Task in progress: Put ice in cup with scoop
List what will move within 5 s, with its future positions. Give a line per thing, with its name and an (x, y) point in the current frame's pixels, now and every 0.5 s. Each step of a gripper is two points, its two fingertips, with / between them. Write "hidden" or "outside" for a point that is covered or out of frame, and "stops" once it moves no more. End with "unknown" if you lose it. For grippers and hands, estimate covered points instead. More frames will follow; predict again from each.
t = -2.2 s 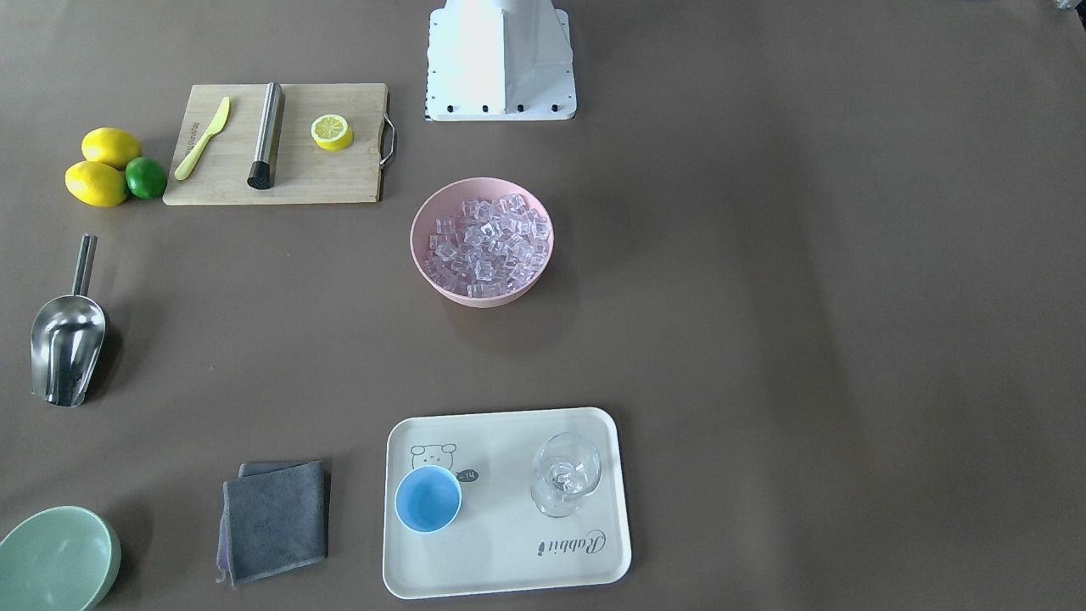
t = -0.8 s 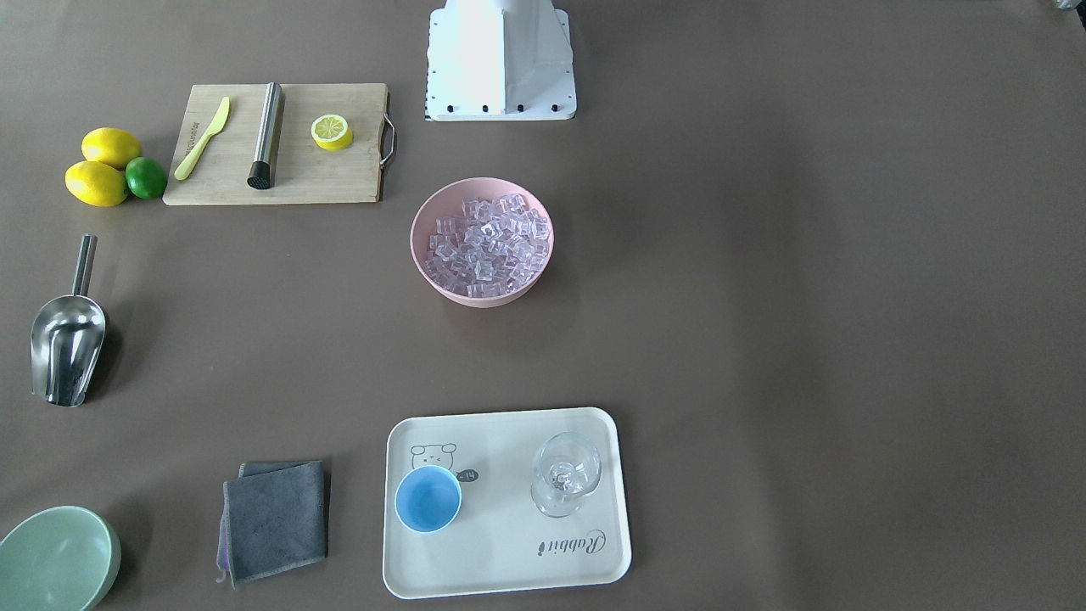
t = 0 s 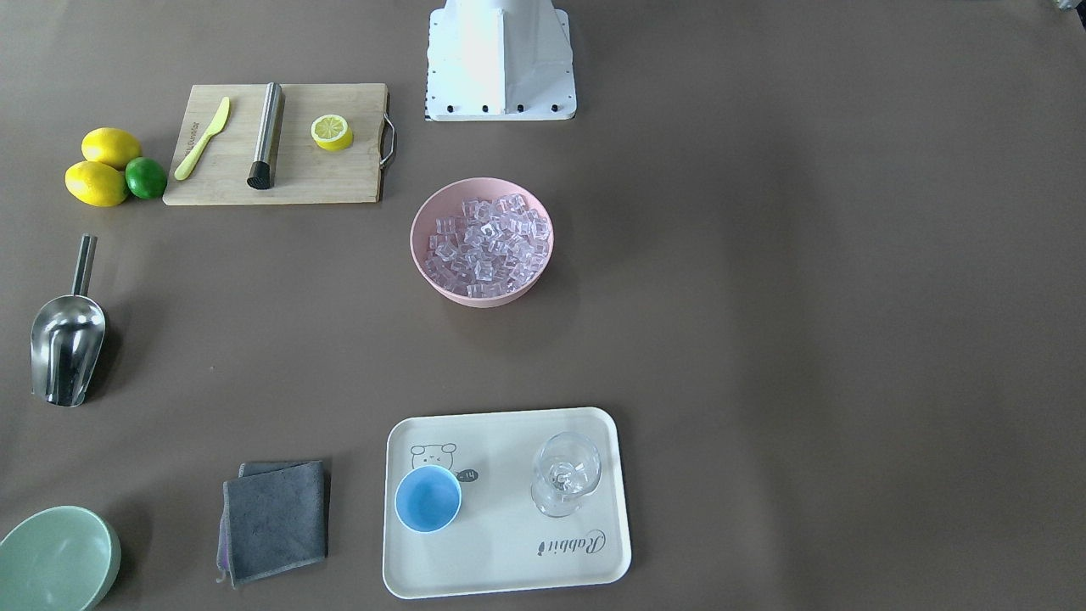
metal scoop: (70, 336) (70, 336) (70, 336) (70, 336) (70, 336) (79, 325) (98, 303) (137, 275) (208, 238) (270, 213) (314, 217)
robot's left gripper: outside outside outside/(1033, 272) (941, 311)/(879, 275) (759, 307)/(715, 264) (670, 292)/(636, 249) (640, 277)/(607, 234) (616, 262)/(589, 217) (593, 250)/(569, 205) (583, 263)/(558, 219) (565, 264)/(540, 221)
robot's right gripper: outside (62, 255)/(2, 258) (107, 254)/(47, 260) (121, 258)/(61, 263) (111, 262)/(83, 264) (107, 253)/(93, 254) (112, 225)/(96, 227) (104, 225)/(88, 235) (102, 227)/(91, 241) (153, 192)/(148, 206) (231, 170)/(231, 184)

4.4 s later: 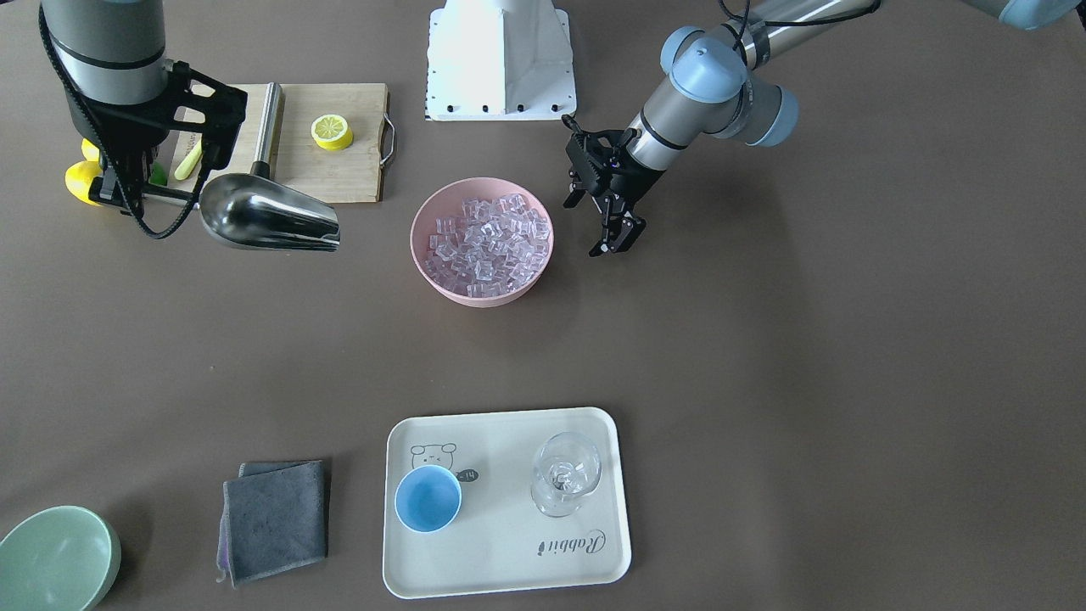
metal scoop: (258, 212) (301, 216) (344, 219) (386, 224) (413, 238) (438, 238) (457, 230) (459, 235) (462, 239) (466, 242) (476, 240)
clear ice cube: (536, 248) (536, 248) (536, 248) (536, 248) (536, 248) (541, 245) (553, 242) (581, 256) (608, 270) (628, 280) (628, 280)
clear ice cube: (509, 244) (509, 244) (509, 244) (509, 244) (509, 244) (515, 242) (525, 238) (528, 242) (531, 245) (534, 248) (540, 248)
clear ice cube: (519, 265) (519, 265) (519, 265) (519, 265) (519, 265) (524, 261) (533, 257) (536, 259) (539, 261) (543, 262) (548, 260)
clear ice cube: (524, 246) (524, 246) (524, 246) (524, 246) (524, 246) (530, 243) (540, 240) (544, 243) (547, 246) (551, 248) (557, 246)
clear ice cube: (536, 229) (536, 229) (536, 229) (536, 229) (536, 229) (540, 228) (547, 226) (549, 230) (552, 233) (555, 236) (563, 237)
robot's left gripper: (587, 257)/(564, 212) (568, 265)/(543, 223) (561, 263)/(536, 221) stops
robot's right gripper: (139, 201)/(133, 215) (204, 174)/(202, 189) (256, 177)/(256, 192) (280, 203)/(280, 218) (300, 215)/(300, 230) (339, 206)/(338, 220) (357, 197)/(357, 211) (359, 212)/(358, 225) (371, 225)/(368, 237) (364, 219)/(361, 231) (385, 221)/(381, 231)

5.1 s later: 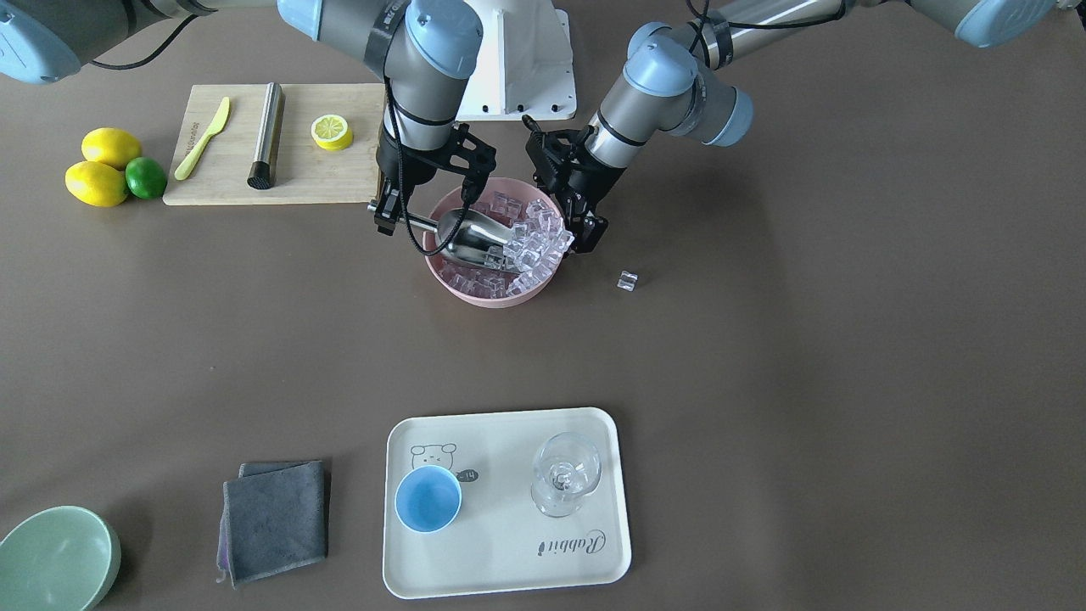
metal scoop: (478, 239) (478, 225) (465, 212) (444, 210) (419, 214) (394, 218) (370, 256) (345, 307) (346, 346) (362, 377) (377, 407)
clear ice cube: (541, 248) (551, 253) (571, 271) (579, 278) stops
clear ice cube: (550, 260) (580, 305) (575, 344) (572, 358) stops
clear ice cube: (558, 246) (578, 270) (641, 312) (665, 328) stops
clear ice cube: (565, 238) (576, 230) (577, 229) (588, 234) (606, 242) (624, 251) (661, 265) (706, 282) (720, 284) (722, 281) (737, 289)
robot's left gripper: (552, 260)/(529, 218) (553, 261)/(530, 218) (554, 261)/(530, 218) (554, 261)/(531, 219) (561, 265)/(536, 222) (589, 280)/(561, 237) (630, 295)/(597, 249) (681, 317)/(639, 272) (691, 310)/(647, 264) (683, 306)/(638, 261) (705, 316)/(656, 272)
robot's right gripper: (390, 222)/(385, 232) (393, 215)/(389, 224) (374, 201)/(369, 211) (376, 206)/(371, 215) (336, 220)/(328, 229) (328, 227)/(317, 236) (305, 237)/(294, 247) (294, 251)/(281, 261) (301, 261)/(286, 269) (333, 276)/(317, 283) (350, 299)/(333, 306)

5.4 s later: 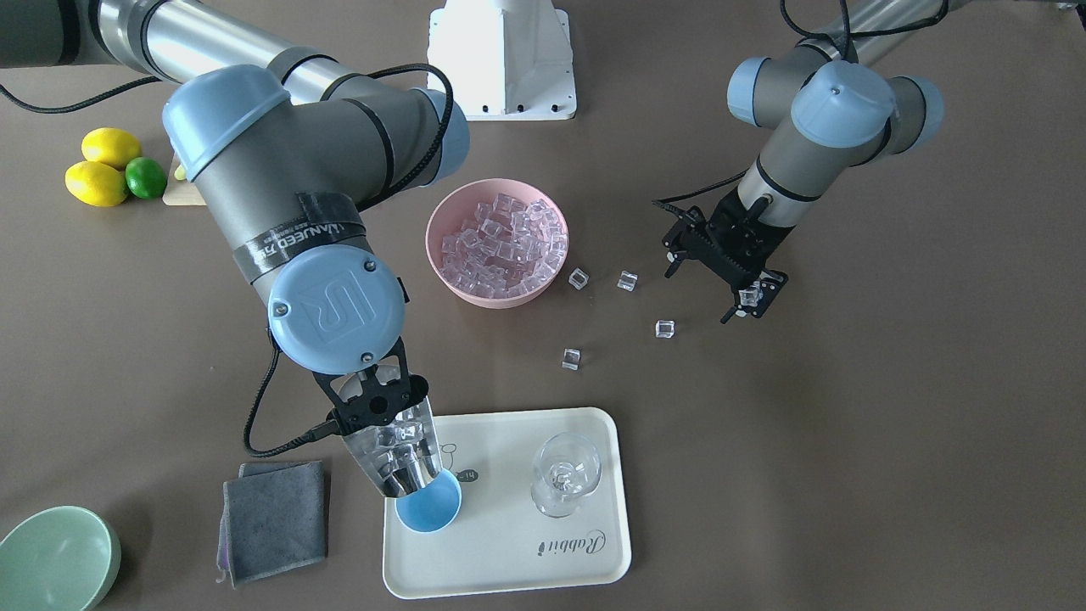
metal scoop: (389, 431) (390, 426) (392, 421) (348, 423) (298, 425) (237, 413) (165, 389) (94, 364) hidden hidden hidden
clear ice cube: (750, 295) (745, 295) (740, 294) hidden hidden hidden hidden (750, 317) stops
robot's left gripper: (720, 322)/(668, 280) (719, 322)/(667, 281) (713, 318)/(665, 276) (742, 299)/(704, 252) (788, 280)/(767, 231) (787, 265)/(793, 216) (789, 266)/(804, 217) (791, 265)/(802, 221) (803, 263)/(812, 225) (849, 283)/(842, 232) (969, 285)/(920, 238)
robot's right gripper: (348, 310)/(331, 316) (342, 300)/(325, 308) (329, 291)/(312, 299) (320, 293)/(303, 302) (282, 303)/(264, 312) (185, 282)/(165, 289) (144, 271)/(125, 277) (110, 250)/(91, 256) (70, 221)/(50, 227) (7, 193)/outside outside

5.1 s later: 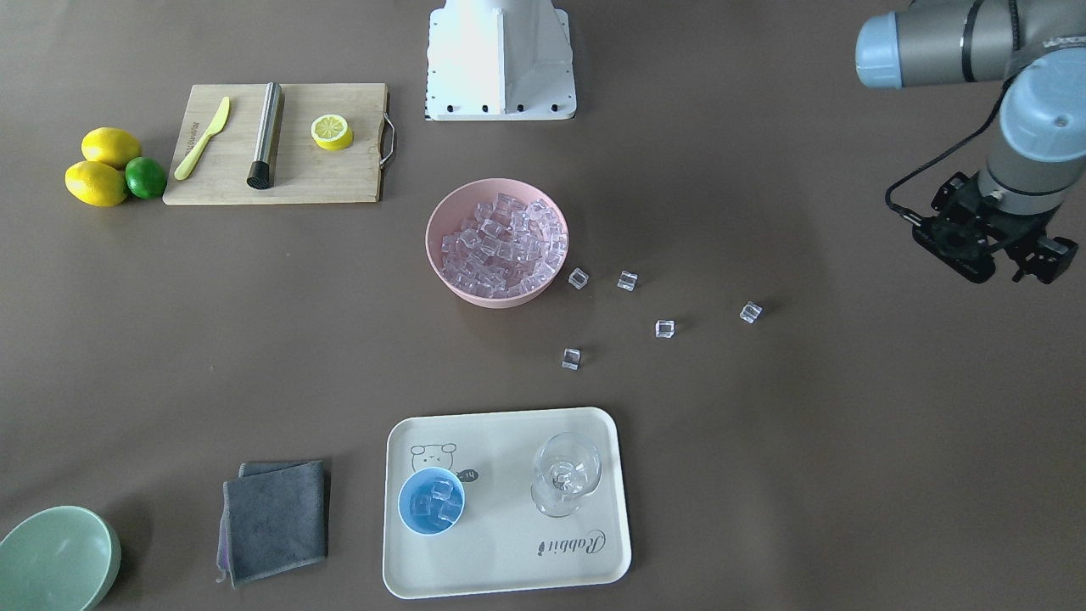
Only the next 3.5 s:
robot's left gripper: (1013, 277)/(952, 234) outside/(1078, 209) outside outside outside outside stops
robot's right gripper: outside outside outside outside outside (11, 273)/outside outside outside

